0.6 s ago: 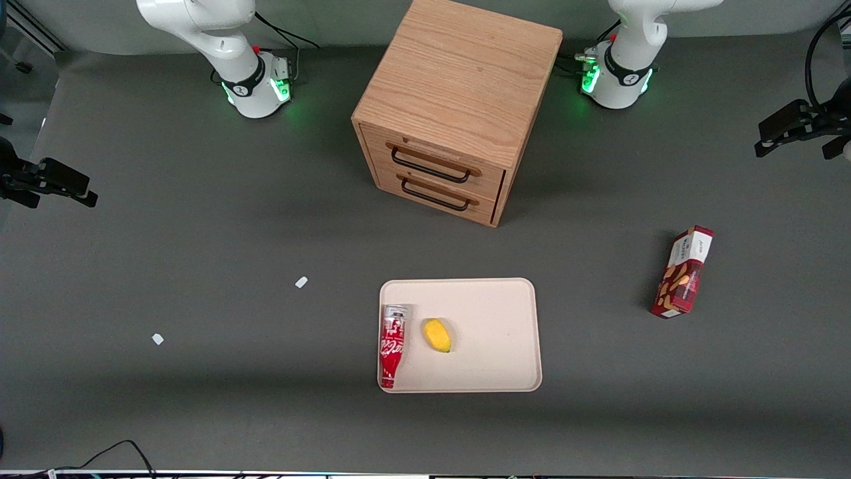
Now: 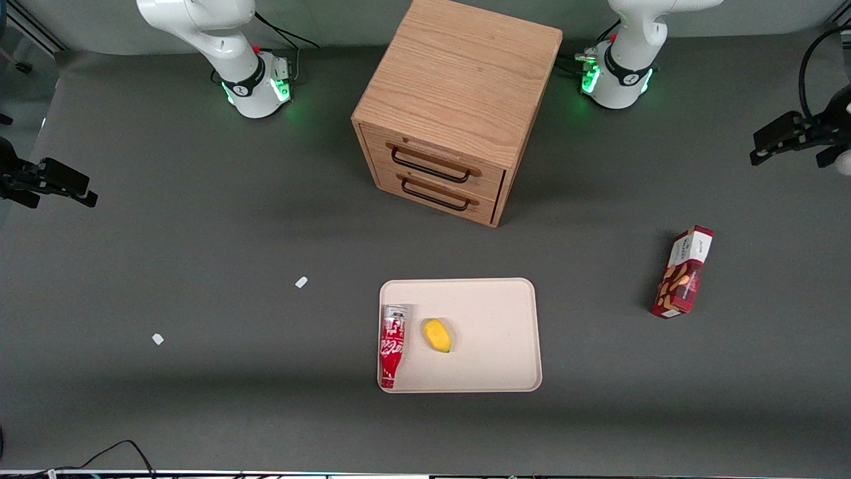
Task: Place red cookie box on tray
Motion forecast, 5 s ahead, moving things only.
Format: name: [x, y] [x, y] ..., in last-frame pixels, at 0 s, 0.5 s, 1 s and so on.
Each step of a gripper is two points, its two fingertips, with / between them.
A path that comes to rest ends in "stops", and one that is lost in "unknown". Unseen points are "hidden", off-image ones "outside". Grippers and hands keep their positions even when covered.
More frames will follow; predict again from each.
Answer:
red cookie box: [682, 271] [682, 271] [682, 271] [682, 271] [682, 271] [693, 273] [694, 275] [619, 287] [553, 310] [530, 318] [527, 321]
gripper: [752, 162]/[813, 163] [732, 225]/[784, 235] [689, 268]/[732, 281] [670, 267]/[708, 281] [672, 270]/[693, 277] [684, 272]/[690, 275] [703, 272]/[710, 274] [604, 283]/[611, 284] [540, 315]/[546, 315] [524, 322]/[529, 322] [513, 327]/[536, 326]

